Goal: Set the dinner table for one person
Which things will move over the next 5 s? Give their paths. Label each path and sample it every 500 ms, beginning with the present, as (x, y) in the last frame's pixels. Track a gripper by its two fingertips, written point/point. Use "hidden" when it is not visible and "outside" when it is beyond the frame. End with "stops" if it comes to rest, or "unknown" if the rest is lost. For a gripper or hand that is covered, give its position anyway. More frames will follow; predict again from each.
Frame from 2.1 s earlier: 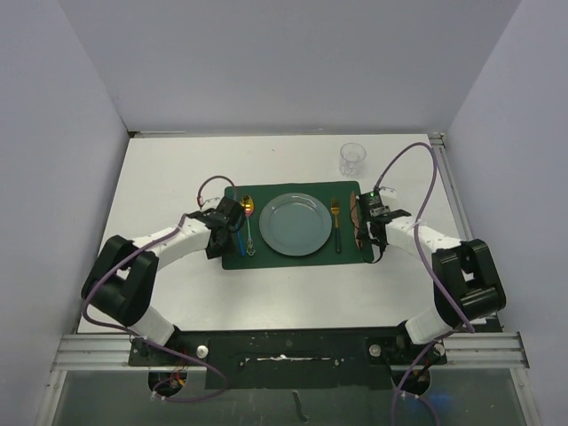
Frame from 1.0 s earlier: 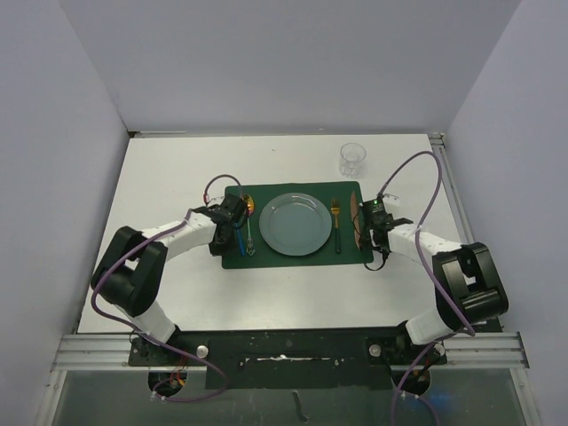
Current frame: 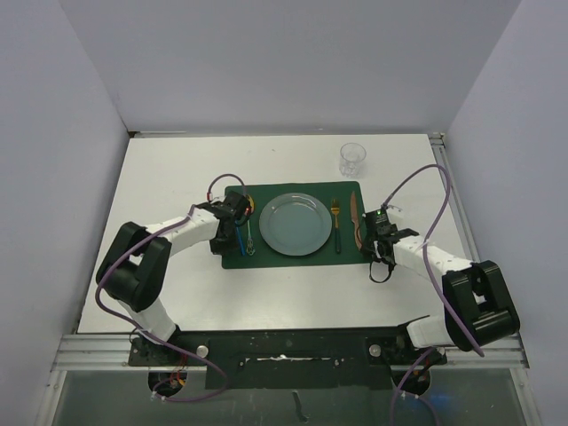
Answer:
robot's left gripper: (223, 253)/(225, 253) (221, 254)/(224, 253) (212, 249)/(216, 248) (208, 249)/(212, 247) (210, 242)/(215, 240) (210, 241)/(214, 239) (210, 241)/(214, 239) (211, 240)/(215, 238) (211, 239)/(215, 237) (207, 241)/(210, 239) (205, 239)/(207, 238)
robot's right gripper: (366, 254)/(368, 255) (363, 245)/(371, 247) (363, 238)/(370, 240) (364, 234)/(371, 236) (376, 228)/(383, 230) (373, 230)/(380, 232) (372, 237)/(379, 239) (369, 243)/(375, 245) (367, 244)/(373, 246) (366, 246)/(367, 246) (363, 247)/(365, 247)

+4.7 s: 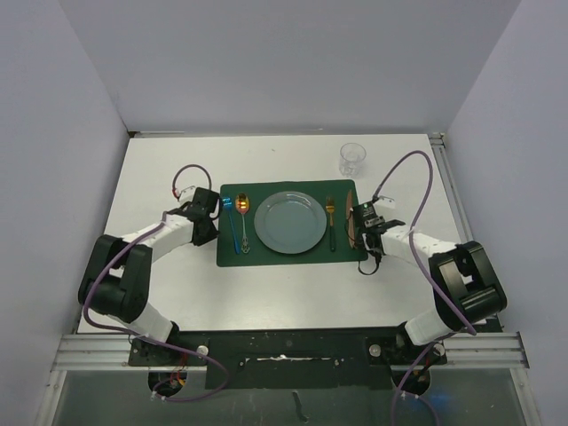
robot's left gripper: (205, 239)/(208, 238) (206, 239)/(208, 238) (209, 236)/(211, 235) (209, 236)/(211, 235) (213, 237)/(215, 236) (206, 240)/(207, 240) (204, 240)/(205, 240) (211, 238)/(212, 238) (217, 238)/(219, 238) stops

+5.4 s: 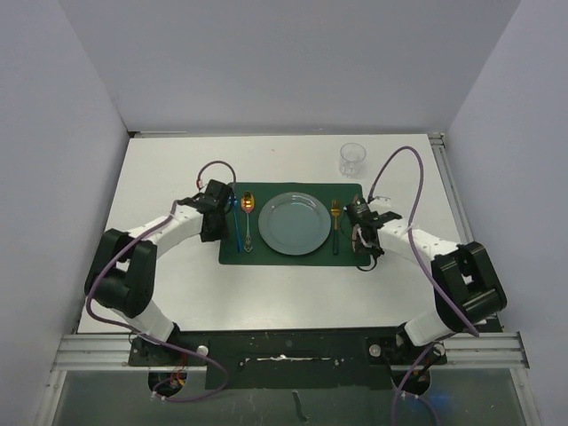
robot's left gripper: (214, 239)/(221, 238) (219, 223)/(226, 221) (232, 233)/(240, 230) (234, 226)/(241, 223) (231, 220)/(237, 218) (228, 225)/(234, 224) (233, 224)/(239, 223) stops
robot's right gripper: (367, 250)/(373, 251) (371, 232)/(377, 234) (370, 232)/(377, 234) (370, 236)/(377, 238) stops

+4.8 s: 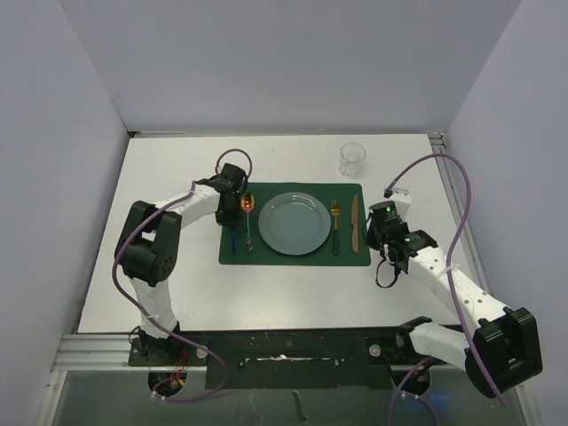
robot's left gripper: (233, 225)/(234, 225) (234, 223)/(236, 223) (235, 222)/(236, 222) (235, 222)/(236, 222) (234, 222)/(235, 222) (233, 224)/(234, 223) (232, 224)/(235, 224) (227, 222)/(235, 221) (238, 215)/(245, 214) (248, 226)/(254, 224) (245, 222)/(251, 222)

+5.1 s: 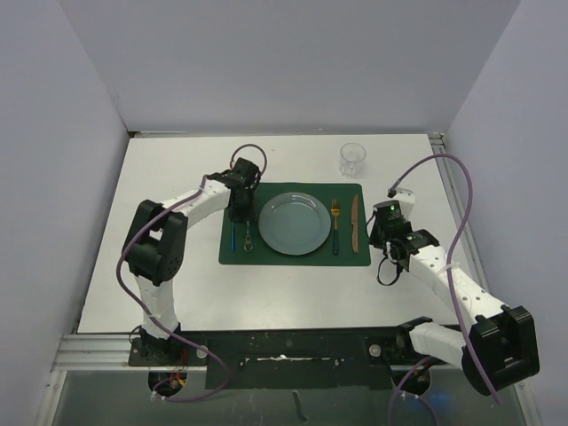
robot's left gripper: (244, 222)/(250, 222) (243, 227)/(248, 227) (244, 227)/(247, 227) (246, 227)/(247, 227) (240, 218)/(242, 218) (238, 207)/(239, 207) (241, 209)/(242, 209) (242, 226)/(248, 226) (245, 235)/(251, 235) (247, 230)/(252, 231) (250, 230)/(251, 230)

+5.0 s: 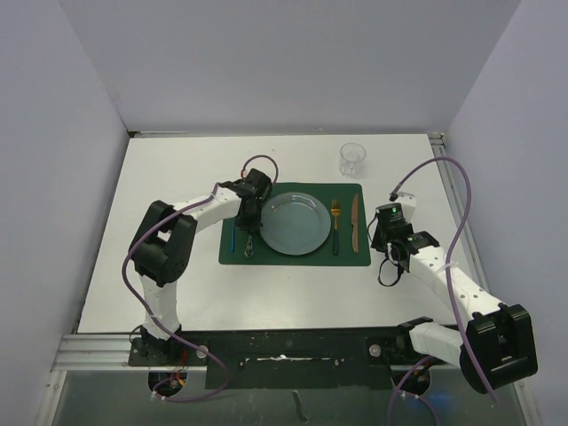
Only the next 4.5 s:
iridescent gold spoon: (250, 227) (244, 212) (241, 209) (240, 230) (240, 230) (241, 230) (245, 229) (245, 229) (245, 229) (249, 225)
robot's left gripper: (250, 230)/(252, 230) (240, 220)/(242, 220) (237, 213)/(239, 213) (238, 214)/(239, 214) (236, 227)/(246, 227) (240, 225)/(245, 225) (244, 225)/(246, 225) (244, 226)/(246, 226) (244, 227)/(247, 227) (250, 224)/(251, 224)

